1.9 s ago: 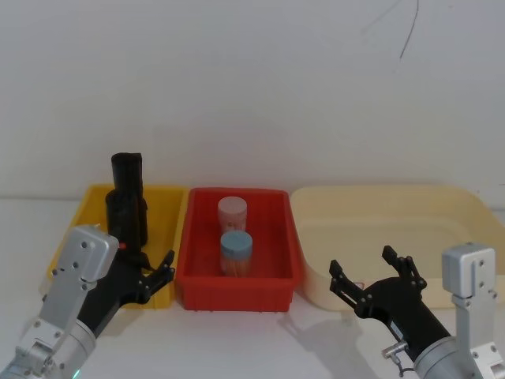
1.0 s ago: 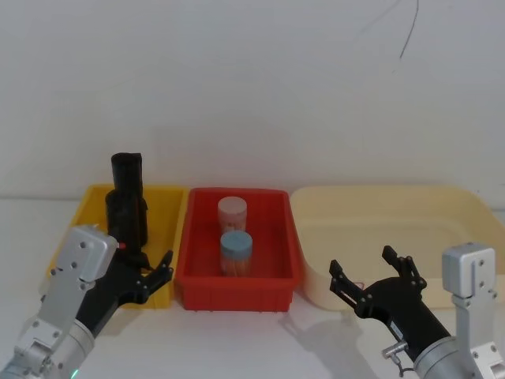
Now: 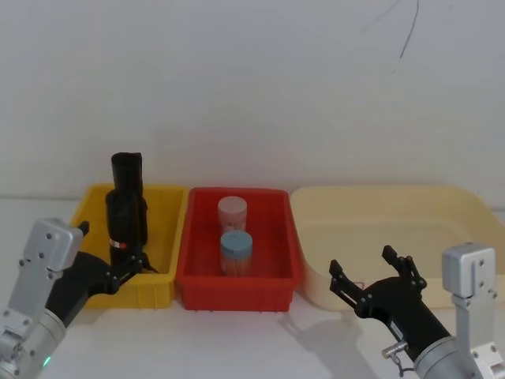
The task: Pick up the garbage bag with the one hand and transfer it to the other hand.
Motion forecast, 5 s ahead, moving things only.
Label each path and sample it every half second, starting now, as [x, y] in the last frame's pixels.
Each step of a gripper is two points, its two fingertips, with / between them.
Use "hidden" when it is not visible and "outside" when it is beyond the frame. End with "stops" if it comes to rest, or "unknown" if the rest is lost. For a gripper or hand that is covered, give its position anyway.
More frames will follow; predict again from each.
black garbage bag roll: [124, 235] [124, 235] [124, 235] [124, 235] [123, 235] [124, 231] [133, 202] [158, 165] [196, 167] [215, 170] [222, 175]
robot's left gripper: [88, 223]/[139, 246] [87, 220]/[137, 241] [91, 209]/[139, 229] [99, 203]/[146, 224] [108, 204]/[145, 220] [116, 203]/[137, 212] [124, 170]/[142, 179] [147, 124]/[165, 135] [190, 125]/[207, 136] [212, 137]/[227, 148] [218, 141]/[233, 151]
robot's right gripper: [332, 266]/[382, 251] [332, 266]/[382, 251] [332, 266]/[382, 251] [332, 266]/[382, 251] [332, 266]/[382, 251] [332, 266]/[382, 251] [332, 266]/[382, 251] [332, 266]/[382, 251] [332, 266]/[382, 251] [332, 266]/[382, 251] [320, 262]/[370, 240]

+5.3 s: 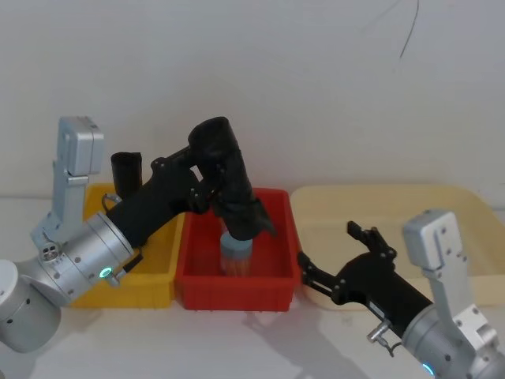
black garbage bag roll: [226, 178] [227, 178] [227, 178] [227, 178] [227, 178] [227, 177] [227, 176] [227, 174] [264, 171] [310, 167] [352, 185]
robot's left gripper: [220, 142]/[235, 152] [221, 142]/[236, 153] [221, 142]/[236, 153] [221, 142]/[236, 153] [221, 142]/[236, 153] [221, 142]/[236, 153] [221, 142]/[236, 153] [221, 142]/[236, 153] [214, 136]/[246, 159] [209, 134]/[249, 162] [209, 134]/[249, 162]
robot's right gripper: [299, 258]/[346, 228] [270, 255]/[313, 217] [257, 246]/[299, 207] [243, 240]/[284, 200] [225, 235]/[264, 195] [210, 227]/[248, 186] [211, 212]/[243, 181] [218, 202]/[241, 181] [228, 195]/[252, 174] [283, 185]/[307, 167] [354, 199]/[378, 185]

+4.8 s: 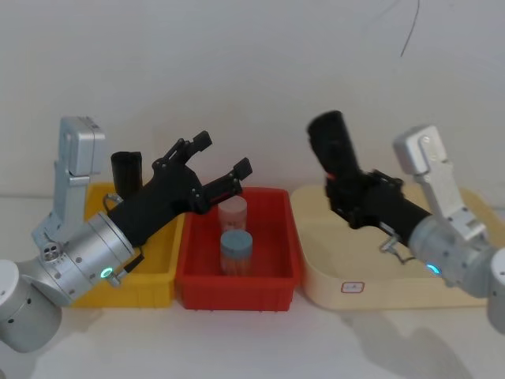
black garbage bag roll: [338, 164] [374, 217] [385, 240] [381, 242] stops
robot's left gripper: [209, 134]/[249, 162] [209, 134]/[249, 162] [203, 133]/[243, 162] [156, 138]/[199, 165] [113, 160]/[157, 184] [100, 168]/[145, 192] [96, 170]/[141, 194] stops
robot's right gripper: [328, 190]/[352, 174] [384, 219]/[414, 201] [388, 216]/[429, 192] [347, 199]/[386, 171] [275, 220]/[310, 188] [227, 242]/[259, 209] [214, 244]/[245, 212] [215, 248]/[244, 219] [220, 250]/[249, 222] [221, 255]/[249, 226] [225, 250]/[246, 228]

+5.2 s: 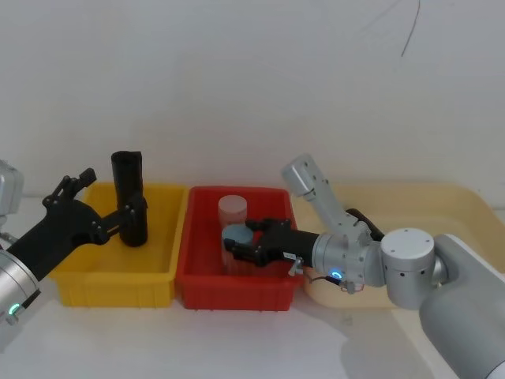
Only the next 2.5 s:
toothpick jar with blue lid: [237, 249] [257, 216] [290, 168] [350, 187] [353, 253] [324, 241]
robot's right gripper: [226, 245]/[245, 226] [235, 211]/[256, 195] [281, 160]/[305, 144] [342, 178]/[367, 163] [345, 225]/[371, 208] [339, 229]/[376, 205]

